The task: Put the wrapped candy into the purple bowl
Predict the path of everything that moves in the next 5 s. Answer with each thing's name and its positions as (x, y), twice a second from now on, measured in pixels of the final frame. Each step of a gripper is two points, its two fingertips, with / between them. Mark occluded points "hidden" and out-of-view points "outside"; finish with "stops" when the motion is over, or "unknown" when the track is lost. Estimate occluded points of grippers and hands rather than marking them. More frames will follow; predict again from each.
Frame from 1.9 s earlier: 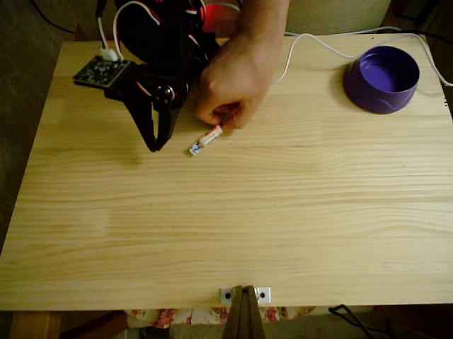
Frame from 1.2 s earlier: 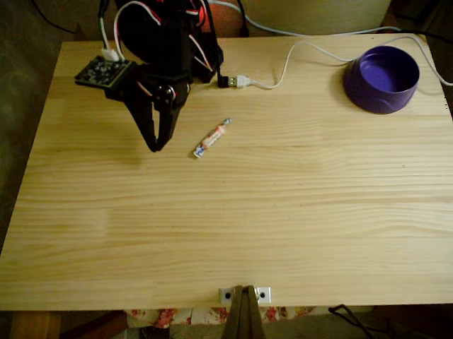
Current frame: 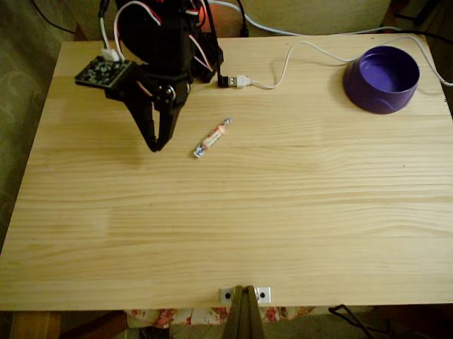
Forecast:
gripper: (160, 151)/(160, 151) (163, 152)/(164, 152) (163, 152)/(164, 152) (155, 152)/(155, 152) (143, 150)/(143, 150) (162, 148)/(163, 148) (215, 138)/(215, 138) (225, 130)/(224, 128) (209, 134)/(201, 112) (215, 138)/(204, 117) (219, 143)/(204, 124)

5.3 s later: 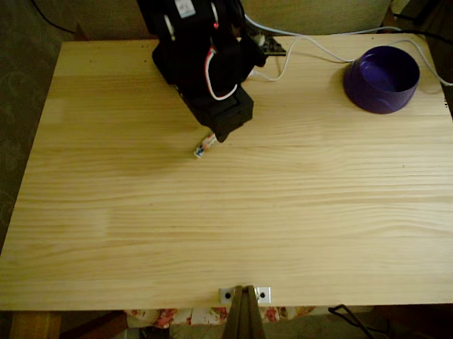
wrapped candy: (212, 138) (214, 138) (216, 139) (223, 138) (253, 135) (362, 87) (415, 62) (425, 39) (419, 44) (398, 65) (385, 75)
gripper: (220, 140)/(206, 122) (225, 146)/(214, 134) (223, 144)/(217, 137) (221, 141)/(217, 133) (251, 141)/(252, 133) (355, 98)/(357, 89) (419, 71)/(420, 61) (441, 43)/(440, 34) (425, 50)/(424, 41) (420, 52)/(419, 42) (421, 51)/(420, 38)

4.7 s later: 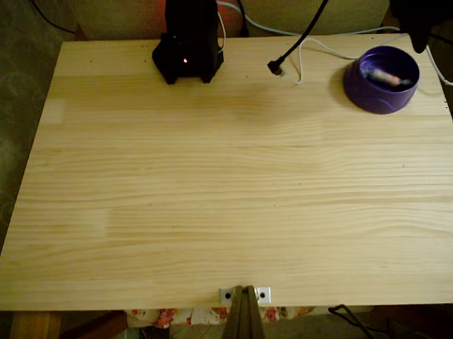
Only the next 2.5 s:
gripper: (420, 52)/(419, 40) (425, 47)/(424, 43) (429, 67)/(429, 65) (302, 161)/(303, 160) (177, 168)/(178, 168) (167, 162)/(167, 162)

